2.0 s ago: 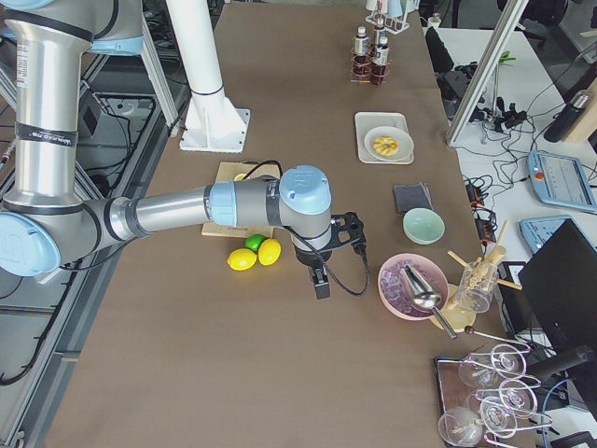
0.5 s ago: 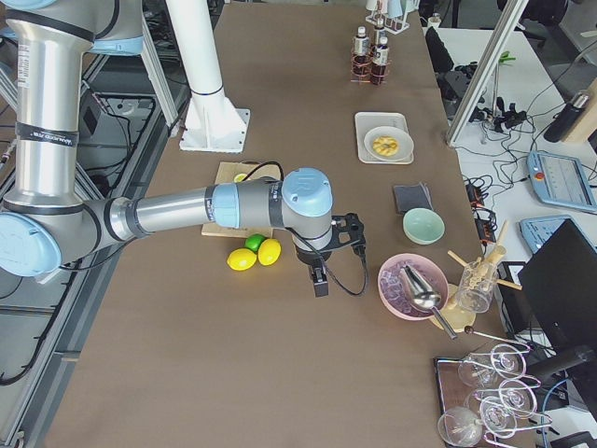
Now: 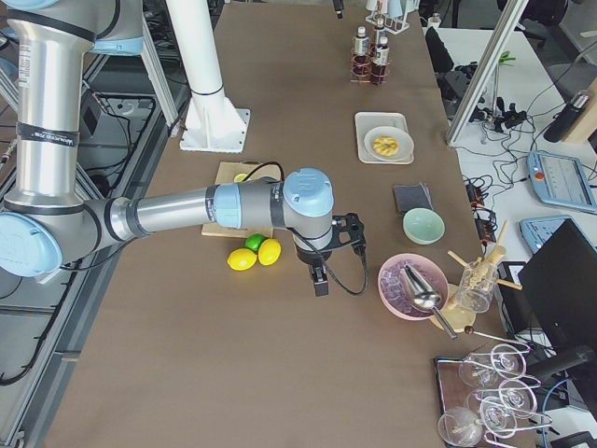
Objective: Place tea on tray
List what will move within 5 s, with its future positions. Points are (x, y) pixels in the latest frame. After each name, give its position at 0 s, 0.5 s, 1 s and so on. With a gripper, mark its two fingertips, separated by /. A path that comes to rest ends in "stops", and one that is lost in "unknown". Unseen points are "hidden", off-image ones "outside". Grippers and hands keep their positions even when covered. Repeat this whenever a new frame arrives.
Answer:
dark tea bottle with white cap: (360, 53) (360, 53) (360, 53) (360, 53) (360, 51) (361, 43) (362, 35) (349, 47) (334, 63) (319, 79) (310, 93)
robot's left gripper: (341, 14)/(339, 22) (352, 26)/(351, 34) (357, 30)/(354, 39) (357, 30)/(355, 39) (358, 31)/(356, 38) (359, 31)/(358, 34) (359, 18)/(359, 22) outside (332, 11)/(332, 14) (316, 54)/(316, 58) (308, 83)/(308, 87)
robot's right gripper: (313, 257)/(320, 290) (311, 255)/(319, 287) (310, 254)/(318, 286) (310, 253)/(318, 285) (310, 253)/(318, 284) (310, 253)/(318, 284) (310, 252)/(319, 284) (310, 252)/(319, 283) (311, 250)/(320, 281) (314, 245)/(324, 275) (315, 243)/(325, 273)

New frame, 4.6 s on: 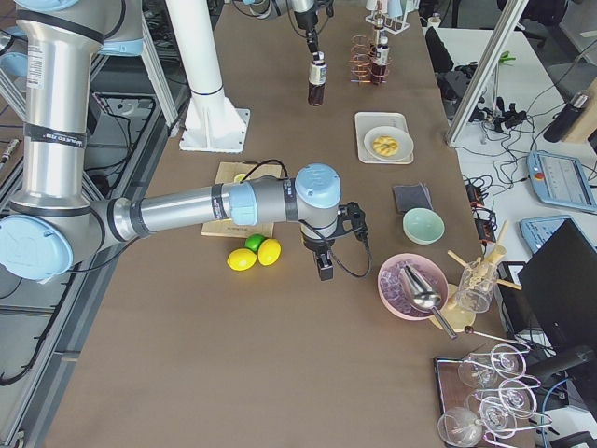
dark tea bottle with white cap: (317, 80) (309, 94) (302, 108) (298, 115) (297, 116) (297, 116) (297, 116) (297, 116) (297, 116) (297, 115) (302, 112)
robot's left gripper: (315, 58)/(315, 62) (306, 85)/(306, 89) (298, 92)/(298, 97) (297, 89)/(296, 98) (302, 72)/(301, 84) (322, 50)/(321, 61) (334, 35)/(331, 45) (339, 31)/(335, 39) stops
robot's right gripper: (314, 244)/(324, 274) (315, 243)/(325, 273) (316, 239)/(326, 269) (320, 223)/(330, 251) (330, 181)/(338, 208) (329, 123)/(331, 147) (316, 88)/(314, 108) (302, 85)/(300, 101) (296, 87)/(294, 101) stops

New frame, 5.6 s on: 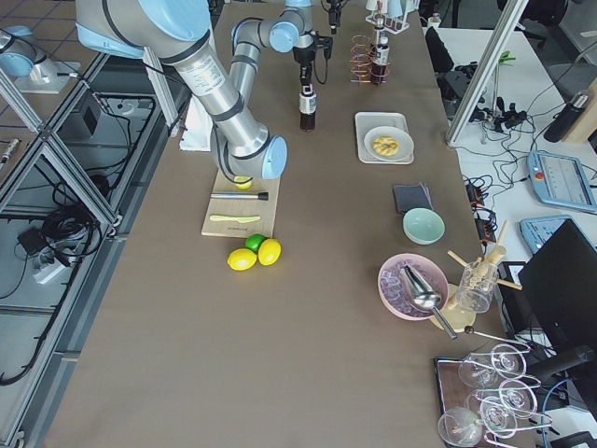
dark tea bottle with white cap: (308, 108) (336, 105) (364, 103) (377, 103) (381, 103) (383, 104) hidden hidden hidden (383, 104) (383, 104)
robot's left gripper: (335, 30)/(331, 36) (322, 14)/(319, 21) (315, 6)/(312, 12) (315, 5)/(312, 12) (315, 5)/(313, 12) (315, 2)/(314, 8) outside outside outside outside outside
robot's right gripper: (309, 87)/(308, 92) (350, 74)/(349, 79) (375, 78)/(374, 83) (384, 83)/(383, 88) (386, 80)/(385, 87) (381, 76)/(378, 90) (373, 110)/(375, 128) (359, 204)/(371, 228) (308, 291)/(319, 326) (304, 302)/(313, 338) (310, 293)/(320, 328)

